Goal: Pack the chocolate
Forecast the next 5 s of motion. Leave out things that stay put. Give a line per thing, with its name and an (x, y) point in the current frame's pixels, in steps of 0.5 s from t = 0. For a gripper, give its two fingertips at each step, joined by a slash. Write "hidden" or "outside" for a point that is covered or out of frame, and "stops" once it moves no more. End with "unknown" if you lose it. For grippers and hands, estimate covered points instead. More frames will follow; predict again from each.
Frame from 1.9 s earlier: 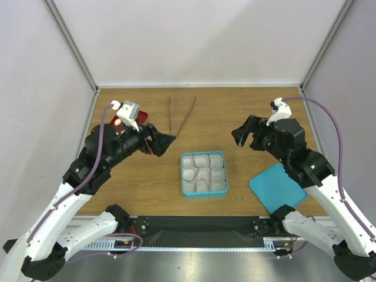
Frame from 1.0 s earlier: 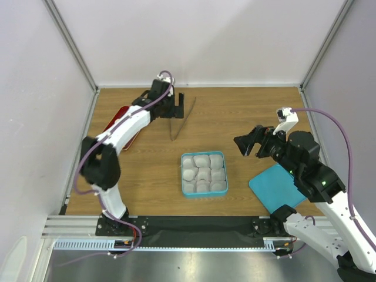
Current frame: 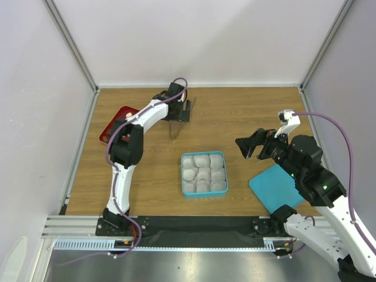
metal tongs: (180, 118) (180, 118) (178, 119) (170, 118) (154, 117) (136, 116) (128, 119) stops
robot's left gripper: (169, 120)/(185, 122) (169, 124)/(184, 126) (171, 124)/(182, 125) (168, 123)/(178, 124) (162, 121)/(171, 122) (131, 123)/(141, 123) (120, 128)/(130, 127) (125, 131)/(134, 130) (125, 130)/(134, 129) stops
robot's right gripper: (237, 139)/(256, 136) (239, 139)/(258, 136) (242, 139)/(261, 136) (245, 142)/(265, 140) (246, 144)/(265, 143) (246, 148)/(264, 147) stops

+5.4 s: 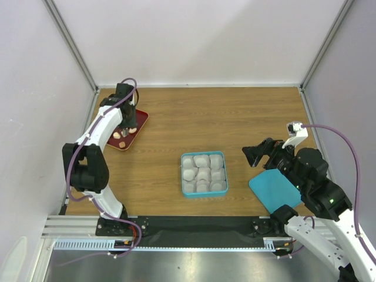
metal tongs: (130, 118) (150, 130) (173, 146) (191, 158) (198, 163) (201, 166) (201, 163) (190, 138) (140, 125) (130, 123) (130, 123)
brown oval chocolate: hidden hidden hidden (207, 146) (212, 153) (215, 158) (215, 162) (215, 165) stops
robot's left gripper: (125, 128)/(131, 128) (130, 124)/(135, 124) (165, 151)/(170, 153) (187, 162)/(191, 165) (191, 165)/(196, 167) (193, 168)/(199, 172) (191, 169)/(198, 173) (188, 144)/(195, 147) (129, 130)/(138, 129) (125, 134)/(133, 133) (125, 133)/(133, 132)

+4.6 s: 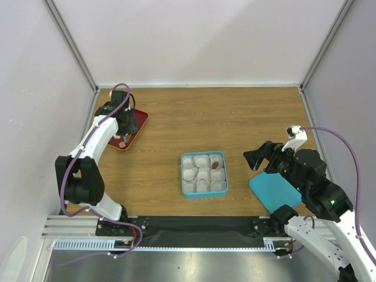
metal tongs: (130, 123) (130, 123) (130, 126) (129, 124) (128, 121) (169, 136) (182, 157) (188, 167) (189, 167) (190, 166) (189, 147)
dark square chocolate: hidden hidden hidden hidden hidden (185, 122) (197, 146) (203, 158) (203, 160) (203, 163) (203, 163)
robot's left gripper: (125, 134)/(133, 132) (125, 134)/(133, 132) (124, 136)/(133, 134) (125, 137)/(132, 135) (125, 132)/(130, 131) (162, 138)/(168, 139) (182, 163)/(187, 165) (181, 169)/(186, 172) (182, 169)/(188, 173) (182, 167)/(189, 172) (181, 150)/(189, 154)
robot's right gripper: (245, 153)/(263, 153) (244, 152)/(262, 152) (244, 152)/(263, 152) (243, 151)/(262, 151) (243, 151)/(262, 150) (248, 148)/(267, 148) (248, 148)/(268, 149) (247, 148)/(266, 150) (247, 148)/(267, 150) stops

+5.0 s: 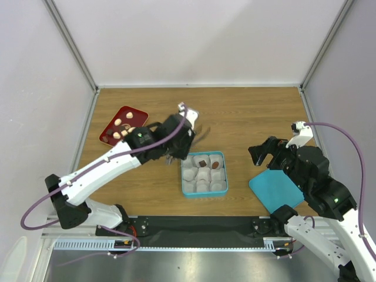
metal tongs: (189, 145) (138, 121) (131, 131) (129, 135) (130, 134) (130, 133) (129, 131) (127, 126) (146, 132) (165, 151) (166, 164)
white oval chocolate: (132, 130) hidden hidden hidden hidden hidden hidden hidden (163, 120) (184, 138) (186, 154)
robot's left gripper: (180, 147)/(188, 151) (132, 127)/(141, 127) (124, 146)/(133, 145) (124, 144)/(132, 143) (125, 145)/(134, 143) (126, 144)/(134, 142) (126, 142)/(132, 141) (123, 137)/(128, 136) (137, 134)/(143, 134) (159, 153)/(165, 154) (160, 169)/(165, 171)

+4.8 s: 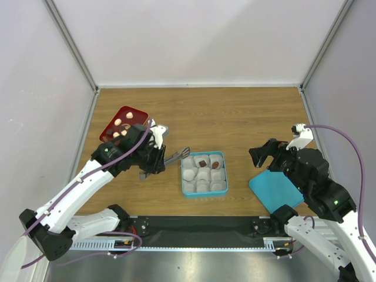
metal tongs: (165, 163) (168, 167) (170, 167) (170, 165) (155, 143) (138, 119) (130, 117) (127, 117) stops
white oval chocolate: (185, 153) (187, 158) (188, 160) (188, 163) stops
robot's left gripper: (159, 167)/(164, 169) (162, 170)/(167, 173) (163, 171)/(169, 173) (162, 168)/(169, 171) (159, 142)/(168, 146) (125, 125)/(136, 124) (120, 129)/(130, 126) (123, 129)/(132, 127) (123, 128)/(132, 126) (124, 128)/(131, 126) (121, 130)/(128, 129)

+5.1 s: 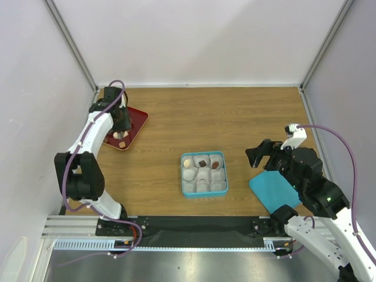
metal tongs: (124, 119) (139, 123) (175, 138) (192, 164) (198, 176) (200, 179) (201, 178) (178, 144) (128, 137) (113, 143) (114, 142)
white heart-shaped chocolate: hidden hidden (194, 124) (215, 154) (218, 170) (218, 175) stops
robot's left gripper: (121, 131)/(127, 130) (135, 129)/(142, 129) (169, 142)/(176, 145) (185, 166)/(190, 170) (190, 177)/(195, 181) (191, 179)/(197, 184) (191, 177)/(198, 183) (179, 141)/(188, 146) (118, 142)/(128, 139) (114, 153)/(123, 150) (118, 152)/(126, 150)

